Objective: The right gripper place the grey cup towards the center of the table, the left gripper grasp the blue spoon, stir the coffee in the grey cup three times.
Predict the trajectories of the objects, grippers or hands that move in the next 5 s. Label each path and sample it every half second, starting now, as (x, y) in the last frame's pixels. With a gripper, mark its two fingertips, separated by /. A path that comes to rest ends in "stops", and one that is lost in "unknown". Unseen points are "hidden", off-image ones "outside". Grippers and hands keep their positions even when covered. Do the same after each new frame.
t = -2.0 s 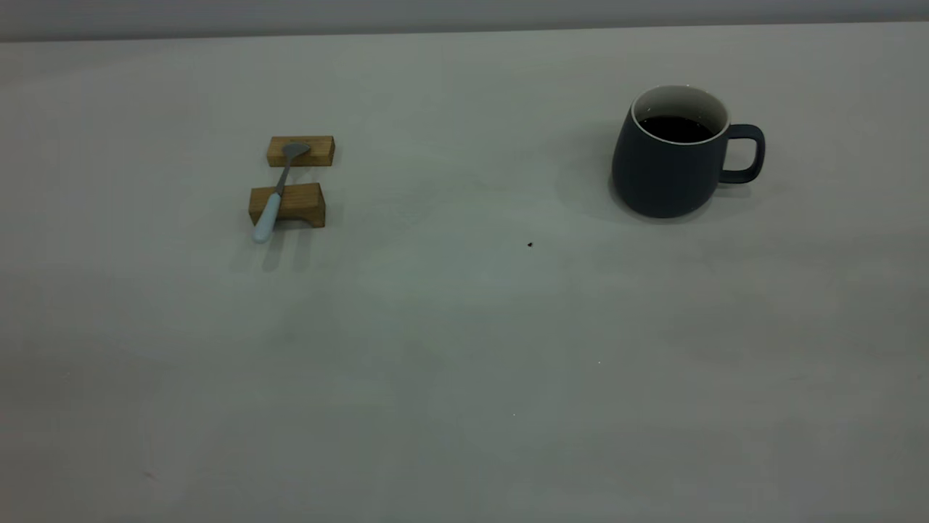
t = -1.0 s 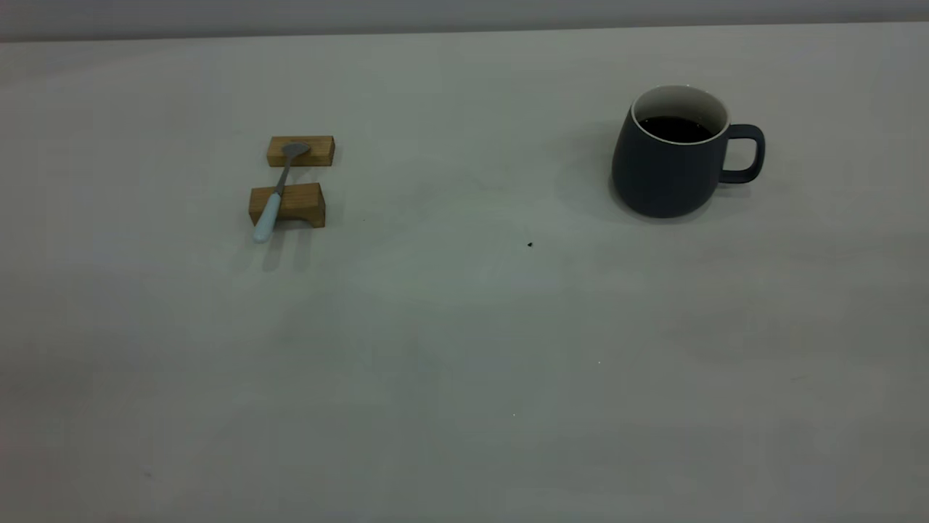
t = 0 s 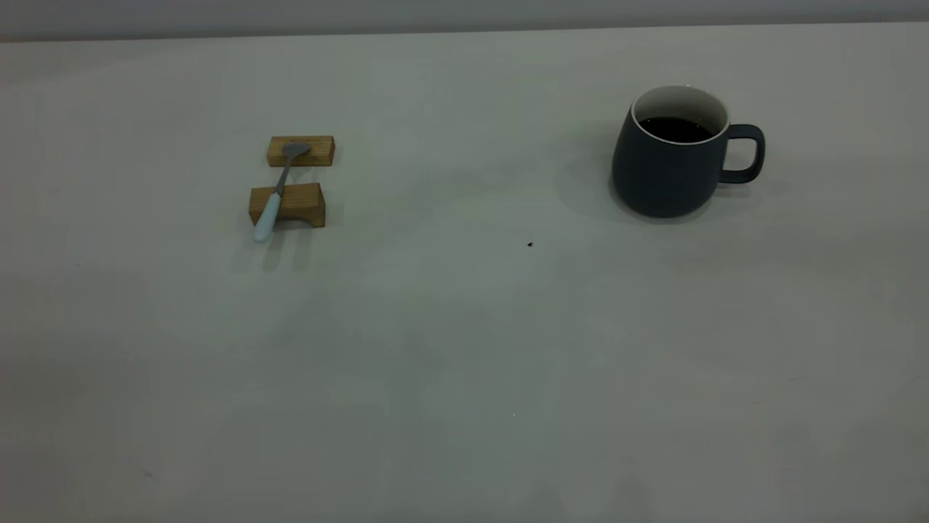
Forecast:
dark grey cup of coffee: (681, 151) (681, 151) (681, 151) (680, 151) (669, 147) (547, 155) (530, 156) (513, 157) (501, 157) stops
robot's right gripper: outside outside (819, 81)/(850, 30) (763, 143)/(770, 93) (713, 176)/(720, 133) (600, 192)/(604, 148) (565, 200)/(570, 155) (564, 153)/(578, 113) outside outside outside

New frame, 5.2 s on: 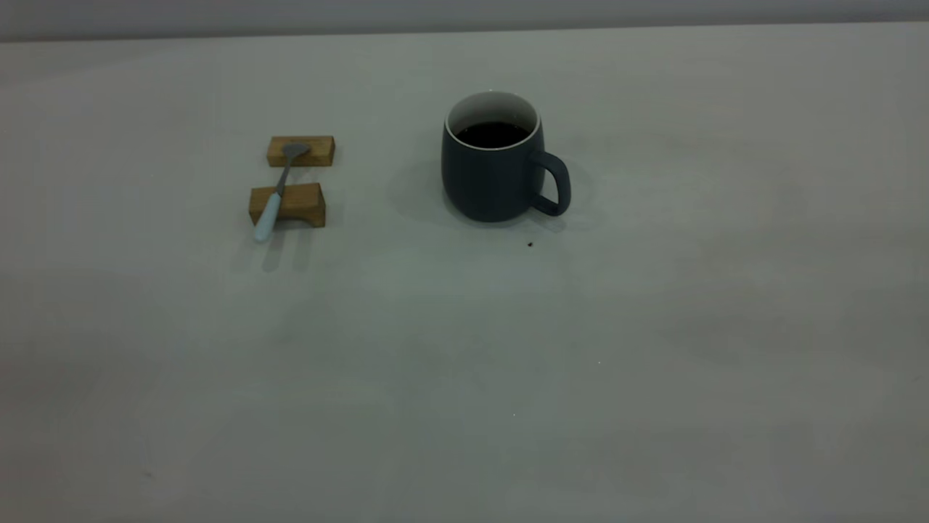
blue-handled spoon: (279, 193) (279, 193) (279, 193) (279, 193) (279, 193) (279, 193) (279, 193) (279, 193) (279, 193) (279, 193) (272, 167)
robot's left gripper: outside outside outside outside outside outside (127, 167)/(197, 165) (215, 199)/(277, 200) (221, 225)/(282, 227) (235, 241)/(287, 241) (253, 215)/(271, 215)

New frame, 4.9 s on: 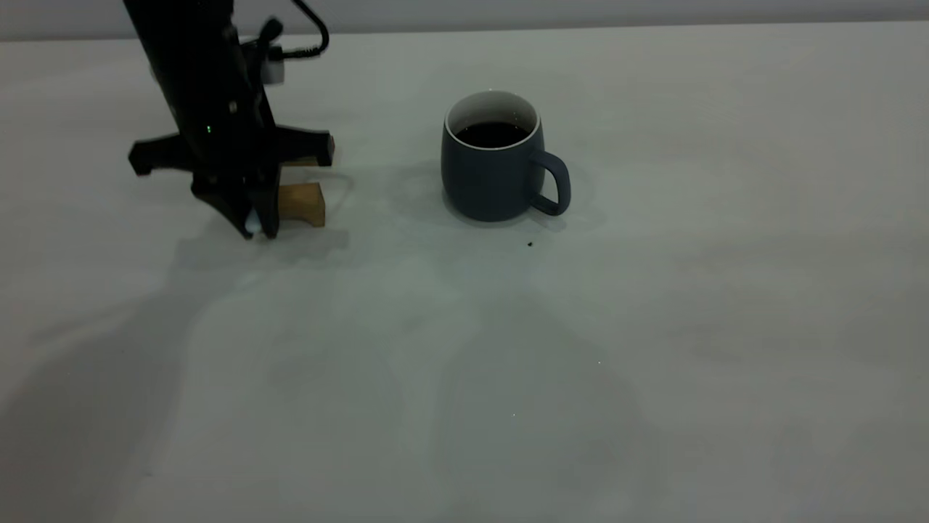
blue-handled spoon: (270, 187) (281, 57) hidden hidden (487, 3) (497, 29) (491, 55) (507, 73) (524, 92) (531, 104) (513, 104)
robot's left gripper: (254, 230)/(271, 230) (276, 106)/(295, 101) outside outside outside outside outside (543, 21)/(537, 12) (545, 46)/(539, 37) (582, 43)/(579, 33) (521, 40)/(517, 32)

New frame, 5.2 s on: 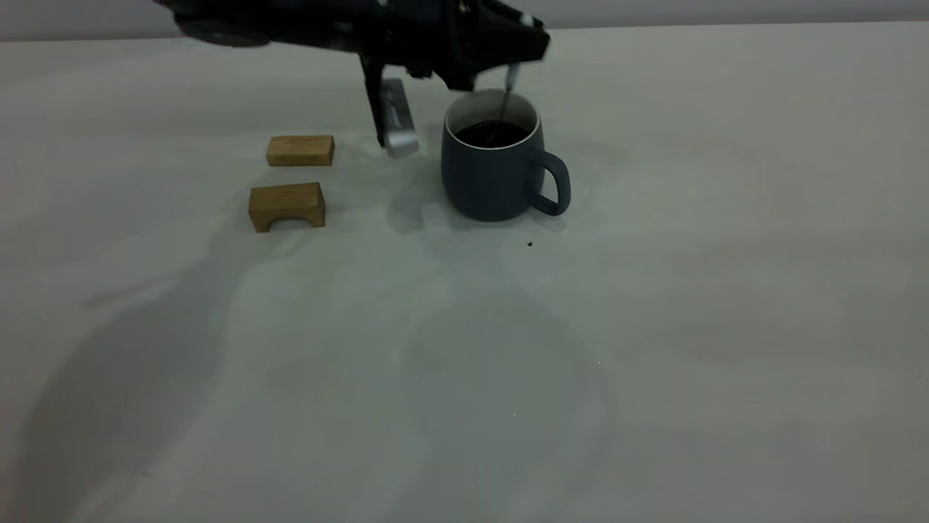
blue-handled spoon: (505, 103) (494, 116) (501, 112) (489, 110) (475, 109) (493, 115) (518, 123) stops
robot's left gripper: (545, 46)/(540, 37) (540, 78)/(538, 68) (527, 48)/(523, 39) (531, 82)/(530, 72) (519, 56)/(515, 48) (525, 64)/(522, 57) (534, 90)/(534, 62) (444, 155)/(480, 110) (240, 8)/outside outside outside

